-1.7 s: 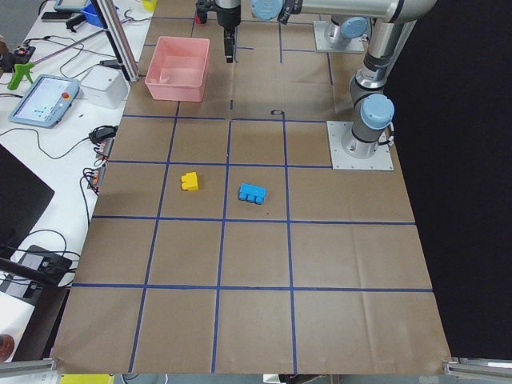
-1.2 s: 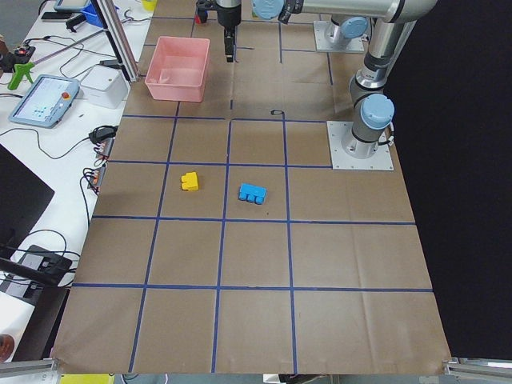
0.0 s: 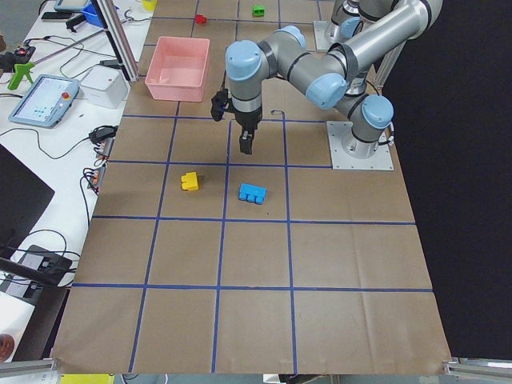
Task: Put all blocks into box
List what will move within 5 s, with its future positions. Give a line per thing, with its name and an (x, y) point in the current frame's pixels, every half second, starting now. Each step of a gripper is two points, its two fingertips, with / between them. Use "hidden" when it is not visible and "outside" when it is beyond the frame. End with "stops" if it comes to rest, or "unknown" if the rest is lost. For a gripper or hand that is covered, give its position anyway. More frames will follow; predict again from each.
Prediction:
blue toy block: (252, 194) (252, 194) (252, 194) (252, 194) (252, 194) (252, 194) (252, 194) (251, 194) (246, 188) (220, 149) (195, 110)
robot's left gripper: (248, 153)/(254, 130) (253, 178)/(260, 154) (237, 187)/(246, 166) (241, 194)/(249, 174) (243, 199)/(251, 180) (246, 200)/(253, 181) (246, 201)/(253, 183) (247, 199)/(252, 187) (241, 199)/(246, 186) (218, 178)/(224, 165) (189, 127)/(192, 114)
robot's right gripper: outside outside outside outside (258, 1)/outside (259, 9)/outside (261, 14)/(259, 5) (261, 15)/(259, 8) (260, 13)/(259, 7) (258, 2)/outside outside

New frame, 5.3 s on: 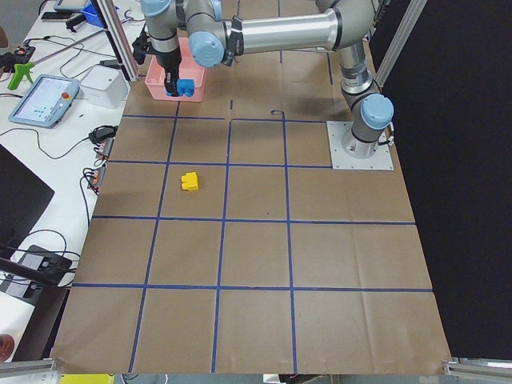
robot's left gripper: (177, 98)/(178, 85) (176, 64)/(176, 53) (178, 71)/(177, 61) (176, 72)/(176, 60) (169, 67)/(168, 50) (167, 90)/(168, 71) (173, 127)/(183, 107) (177, 143)/(198, 128) (182, 161)/(206, 152) (172, 167)/(196, 160) (176, 175)/(199, 169)
robot's right gripper: outside outside outside outside (220, 0)/outside (200, 20)/(204, 15) (184, 41)/(188, 36) (176, 47)/(180, 40) (175, 44)/(178, 35) (188, 22)/(189, 10) (203, 0)/outside

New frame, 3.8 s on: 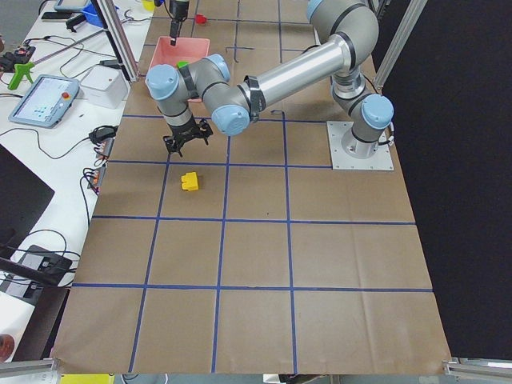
yellow toy block: (190, 182) (190, 182) (190, 182) (190, 182) (190, 183) (188, 184) (185, 184) (183, 185) (181, 183) (169, 174) (157, 165)
robot's left gripper: (183, 154)/(206, 143) (176, 165)/(200, 157) (173, 170)/(196, 164) (180, 177)/(202, 172) (185, 182)/(206, 177) (185, 184)/(206, 179) (182, 186)/(203, 181) (179, 185)/(201, 180) (181, 185)/(197, 182) (178, 185)/(187, 183) (156, 172)/(166, 171)
robot's right gripper: (174, 46)/(178, 38) (180, 37)/(182, 26) (198, 6)/outside (204, 3)/outside (204, 15)/(204, 4) (202, 19)/(203, 9) (201, 22)/(202, 12) (201, 24)/(202, 14) (200, 23)/(201, 16) (200, 19)/(200, 16) (206, 6)/(207, 2)

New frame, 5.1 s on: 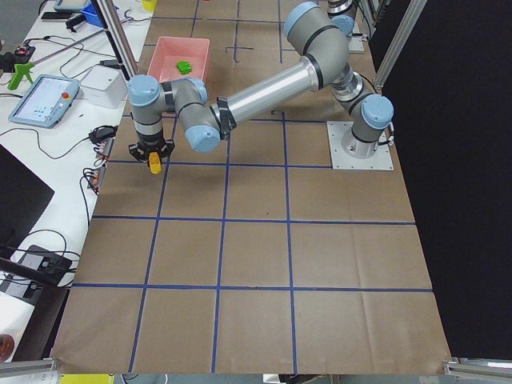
yellow toy block: (154, 162) (158, 125) (161, 88) (169, 70) (173, 68) (176, 68) hidden hidden hidden hidden hidden
robot's left gripper: (151, 165)/(161, 164) (148, 126)/(157, 122) (157, 94)/(163, 89) (168, 77)/(169, 70) (174, 70)/(173, 63) (177, 71)/(177, 65) (179, 74)/(178, 66) (178, 64)/(177, 50) (186, 65)/(187, 50) (212, 70)/(215, 56) (229, 68)/(231, 52)
robot's right gripper: (207, 1)/outside (204, 8)/(206, 5) (190, 28)/(194, 26) (178, 40)/(182, 38) (179, 44)/(186, 40) (180, 41)/(188, 35) (192, 25)/(196, 16) (213, 5)/outside outside outside outside

